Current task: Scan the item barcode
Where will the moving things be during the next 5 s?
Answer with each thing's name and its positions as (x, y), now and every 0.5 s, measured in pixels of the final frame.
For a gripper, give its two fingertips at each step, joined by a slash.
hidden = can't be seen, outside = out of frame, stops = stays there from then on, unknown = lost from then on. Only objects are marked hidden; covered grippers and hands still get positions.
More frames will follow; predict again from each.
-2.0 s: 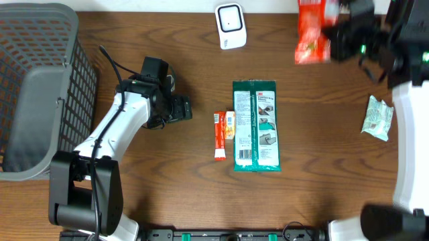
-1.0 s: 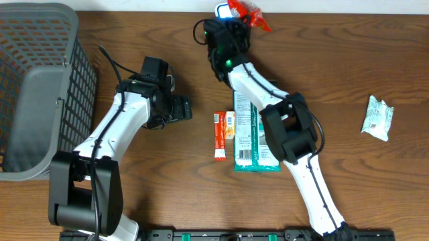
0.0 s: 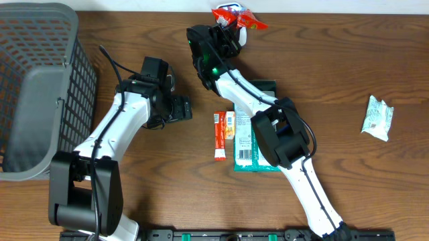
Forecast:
red snack packet: (239, 19) (237, 18) (240, 15) (288, 31) (322, 73) (336, 91) (351, 108) (364, 120) (380, 124) stops
pale mint packet: (378, 118) (378, 118) (378, 118) (378, 118) hidden hidden hidden (378, 118) hidden (395, 115) (395, 115)
robot's right gripper: (239, 22)/(239, 22) (238, 27)/(238, 27) (238, 19)/(238, 19) (279, 40)/(279, 40) (342, 80)/(342, 80) (356, 113)/(369, 115) (346, 106)/(380, 111) (336, 108)/(336, 108) (358, 121)/(366, 124) (305, 108)/(331, 116) (260, 114)/(287, 117)

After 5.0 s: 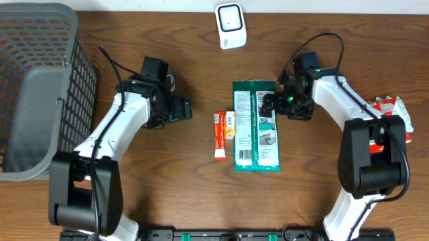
small orange and white pack: (230, 125) (230, 125) (230, 125) (230, 125) (230, 125) hidden hidden (241, 125) (242, 125) hidden hidden
robot's left gripper: (169, 114)/(194, 110) (169, 114)/(194, 110) (169, 114)/(194, 110) (170, 112)/(194, 108) (162, 108)/(188, 104) (158, 108)/(184, 104) stops
robot's right gripper: (260, 114)/(287, 117) (259, 114)/(285, 117) (259, 114)/(285, 117) (259, 113)/(285, 116) (270, 112)/(279, 114) (220, 117)/(239, 116) (219, 124)/(239, 122) (236, 123)/(254, 122) (230, 117)/(248, 115) (228, 125)/(241, 122) (237, 121)/(237, 121)

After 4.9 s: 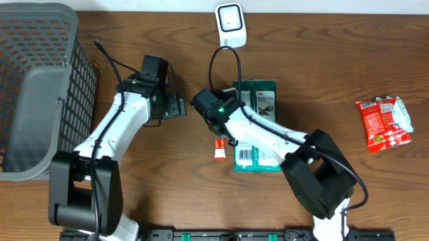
small orange and white pack: hidden (237, 110) (232, 116) (228, 122) stops
robot's right gripper: (237, 124)/(237, 124) (241, 111)/(241, 111) (223, 112)/(223, 112) (225, 118)/(230, 118) (229, 118)/(238, 119) (242, 106)/(258, 108) (224, 110)/(254, 109) (216, 124)/(240, 121) (221, 126)/(237, 124) (224, 125)/(235, 123) (222, 121)/(235, 120)

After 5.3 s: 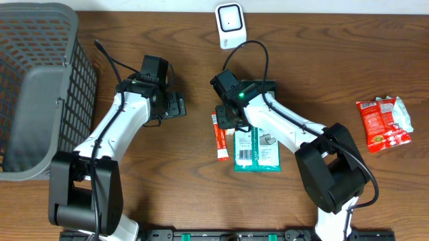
small orange and white pack: (230, 121) (230, 121) (230, 121) (232, 123) (247, 94) (264, 53) hidden hidden hidden hidden hidden
robot's right gripper: (224, 122)/(234, 120) (224, 121)/(234, 120) (224, 122)/(235, 121) (229, 123)/(231, 123) (237, 94)/(238, 94) (284, 45)/(287, 45) (242, 14)/(244, 14) (228, 17)/(229, 17) (234, 24)/(235, 25) (233, 22)/(235, 23) (231, 26)/(233, 26)

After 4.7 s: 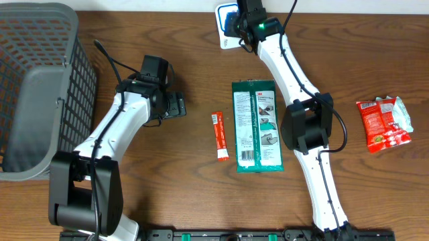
red snack packet: (383, 125) (383, 125) (381, 123) (377, 119) (375, 117) (375, 117) (375, 117) (376, 117) (383, 118) (379, 119) (386, 120)
small orange and white pack: hidden hidden (302, 74) (335, 110) (348, 123) (349, 124) (349, 124) (349, 124) (358, 126) (357, 125) hidden
robot's left gripper: (158, 108)/(184, 104) (158, 108)/(184, 104) (158, 108)/(184, 104) (158, 109)/(184, 105) (158, 109)/(184, 105) (158, 109)/(184, 105) (158, 108)/(184, 104) (158, 108)/(184, 104) (158, 108)/(184, 104) (173, 107)/(174, 107) (224, 112)/(228, 112)
robot's right gripper: (232, 22)/(233, 22) (247, 30)/(248, 30) (297, 77)/(298, 77) (337, 117)/(339, 117) (334, 121)/(355, 120) (326, 121)/(346, 122) (324, 119)/(344, 120) (329, 121)/(341, 122) (328, 121)/(343, 124) (287, 117)/(300, 122) (272, 114)/(282, 119)

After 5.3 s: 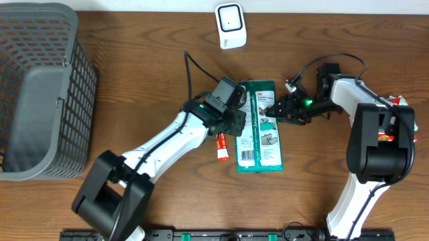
small orange and white pack: hidden hidden hidden hidden hidden (357, 127) hidden (369, 127) (369, 127) hidden hidden
green 3M gloves packet: (257, 127) (253, 128) (254, 128) (254, 129) (255, 130) (258, 131) (257, 131) (258, 133) (261, 133) (273, 120) (280, 108)
robot's left gripper: (241, 122)/(247, 124) (242, 126)/(244, 126) (235, 127)/(236, 128) (236, 127)/(237, 127) (236, 126)/(238, 127) (239, 128)/(242, 129) (240, 130)/(243, 130) (238, 129)/(247, 132) (209, 121)/(223, 123) (183, 120)/(197, 120) (146, 116)/(172, 110)
robot's right gripper: (266, 114)/(277, 119) (262, 115)/(272, 119) (262, 115)/(272, 120) (262, 123)/(275, 129) (268, 118)/(284, 128) (270, 125)/(284, 135) (251, 130)/(258, 136) (256, 139)/(256, 139) (256, 140)/(256, 140) (272, 127)/(272, 127) (279, 119)/(279, 119)

